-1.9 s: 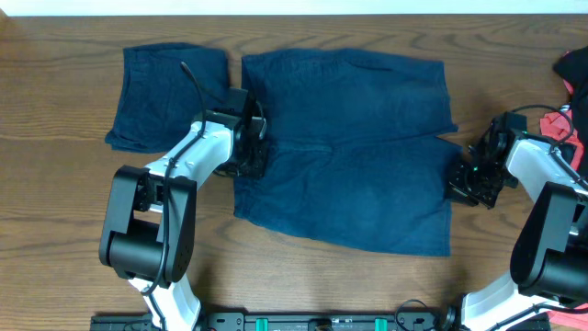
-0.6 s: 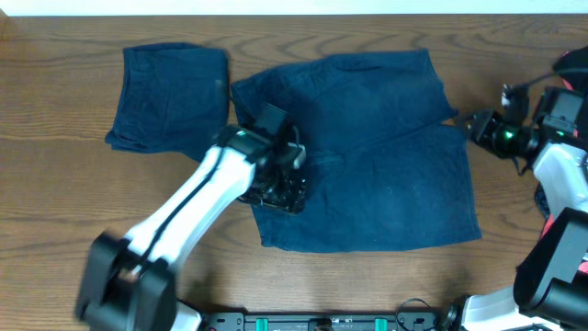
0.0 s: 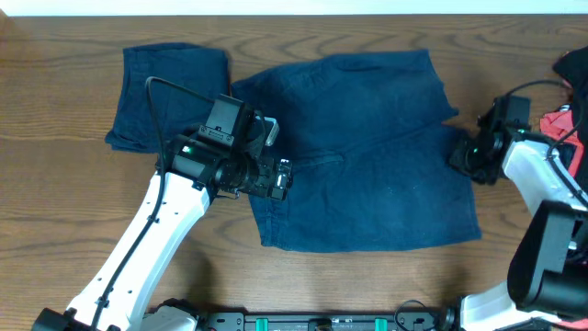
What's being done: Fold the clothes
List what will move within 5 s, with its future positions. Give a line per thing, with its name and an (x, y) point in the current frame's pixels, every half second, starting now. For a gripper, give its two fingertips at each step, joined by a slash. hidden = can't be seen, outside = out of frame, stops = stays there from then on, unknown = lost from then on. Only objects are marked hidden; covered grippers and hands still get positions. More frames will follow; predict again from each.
dark blue shorts: (363, 154) (367, 157) (382, 167) (389, 171) (389, 171) (389, 171) (389, 171) (389, 171) (389, 171) (389, 167) (389, 164)
robot's right gripper: (448, 161)/(463, 170) (473, 195)/(473, 195) (494, 177)/(494, 177) (468, 103)/(468, 103) (445, 80)/(445, 80) (450, 33)/(450, 33) (470, 62)/(476, 77) (452, 75)/(459, 83) (452, 78)/(462, 87) (448, 40)/(448, 40) (464, 35)/(474, 49)

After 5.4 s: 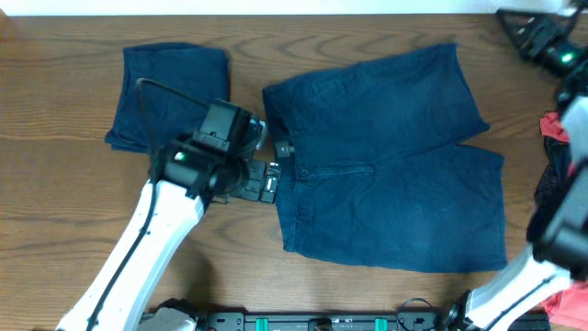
dark blue shorts: (389, 165) (389, 165) (389, 165) (389, 164) (390, 164) (369, 163) (369, 163) (369, 163) (368, 160) (364, 154) (350, 148)
robot's left gripper: (230, 173)/(275, 184) (210, 193)/(258, 196) (255, 228)/(291, 220) (280, 246)/(307, 238) (295, 242)/(296, 242) (257, 212)/(258, 211) (255, 212)/(256, 211) (255, 211)/(256, 211) (255, 211)/(256, 210) (252, 210)/(253, 209) (240, 206)/(240, 205)
robot's right gripper: (504, 6)/(511, 20) (527, 65)/(563, 96) (476, 150)/(509, 183) (458, 182)/(491, 213) (459, 183)/(493, 214) (454, 206)/(489, 237) (448, 247)/(462, 260) (441, 255)/(460, 273) (446, 264)/(446, 264) (469, 228)/(469, 228) (466, 222)/(466, 222)

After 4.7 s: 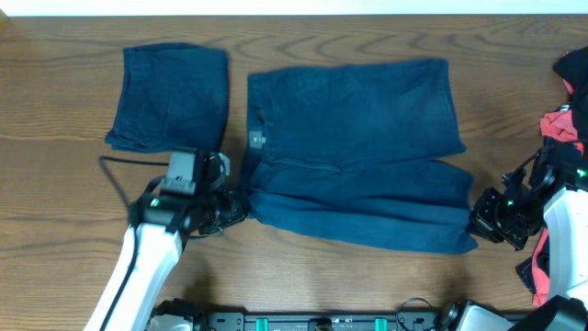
dark blue shorts: (357, 156) (345, 143) (343, 122) (341, 115) stops
robot's left gripper: (247, 207)/(248, 207) (241, 179)/(242, 179) (237, 129)/(238, 129) (216, 136)/(242, 126) (209, 165)/(236, 154) (236, 164)/(260, 157) (255, 144)/(270, 144) (254, 152)/(269, 151) (254, 153)/(269, 152) (252, 159)/(269, 158) (243, 162)/(271, 160)
robot's right gripper: (469, 228)/(469, 228) (466, 187)/(466, 187) (453, 74)/(453, 74) (426, 73)/(443, 97) (429, 130)/(453, 153) (435, 121)/(453, 131) (416, 100)/(420, 104) (398, 102)/(412, 114) (413, 66)/(415, 68) (407, 69)/(426, 89) (436, 131)/(460, 156)

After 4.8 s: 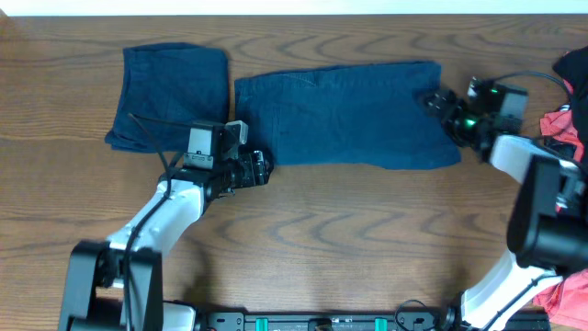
dark blue shorts: (344, 117) (344, 117) (344, 117) (344, 117) (344, 117) (344, 117) (346, 119) (359, 130) (379, 140) stops
robot's left gripper: (246, 168)/(272, 165) (239, 165)/(269, 163) (235, 168)/(265, 165) (237, 171)/(268, 164) (232, 168)/(264, 152) (241, 158)/(252, 150) (242, 158)/(253, 150) (255, 169)/(259, 166) (259, 167)/(281, 156) (260, 135)/(285, 133) (263, 141)/(287, 142)
robot's right gripper: (423, 102)/(443, 124) (432, 152)/(452, 168) (429, 160)/(430, 160) (461, 173)/(462, 174) (438, 162)/(465, 181) (431, 154)/(459, 175) (426, 150)/(435, 157) (467, 173)/(467, 173) (471, 168)/(494, 188) (433, 135)/(450, 144) (392, 148)/(398, 149)

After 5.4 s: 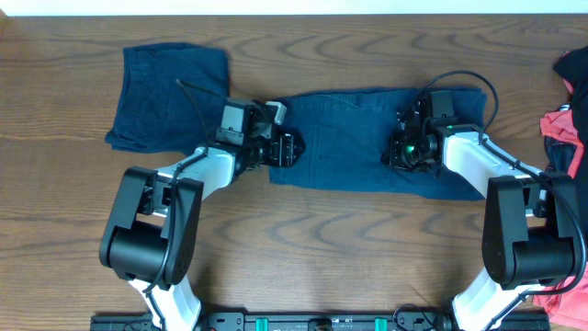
dark blue shorts: (383, 143) (381, 145) (369, 151) (357, 157) (332, 157) (286, 145) (303, 143) (309, 143) (316, 143) (322, 142) (330, 139)
robot's left gripper: (283, 145)/(304, 149) (285, 161)/(285, 161) (248, 132)/(249, 132) (317, 145)/(318, 145) (234, 141)/(235, 141) (260, 125)/(261, 125) (309, 135)/(310, 135) (309, 141)/(310, 141) (296, 126)/(298, 126) (313, 115)/(314, 115) (353, 133)/(354, 133)
robot's right gripper: (382, 160)/(386, 161) (388, 162)/(390, 162) (448, 126)/(449, 126) (449, 136)/(450, 137) (452, 140)/(453, 140) (452, 142)/(453, 142) (452, 142)/(453, 143) (436, 146)/(436, 146) (375, 179)/(375, 179) stops

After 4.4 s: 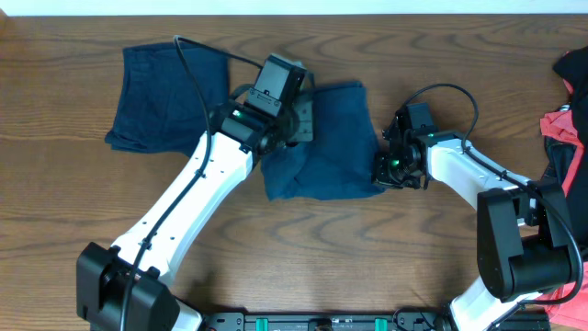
dark blue shorts: (321, 143) (328, 139) (335, 136) (336, 134) (336, 134) (336, 134) (336, 134) (334, 136) (337, 139) (345, 141) (350, 138)
robot's left gripper: (303, 117)/(305, 118) (345, 133)/(346, 133) (350, 126)/(382, 133) (297, 127)/(332, 132) (278, 127)/(308, 131) (279, 146)/(301, 150) (273, 136)/(302, 141) (295, 166)/(300, 167) (284, 182)/(289, 183) (265, 133)/(282, 135) (265, 144)/(284, 146)
robot's right gripper: (374, 181)/(374, 181) (374, 181)/(374, 181) (374, 181)/(374, 181) (385, 192)/(393, 194) (388, 145)/(405, 147) (378, 191)/(378, 191) (390, 157)/(402, 158) (365, 115)/(365, 115) (363, 123)/(363, 123) (378, 142)/(383, 143) (367, 196)/(367, 196)

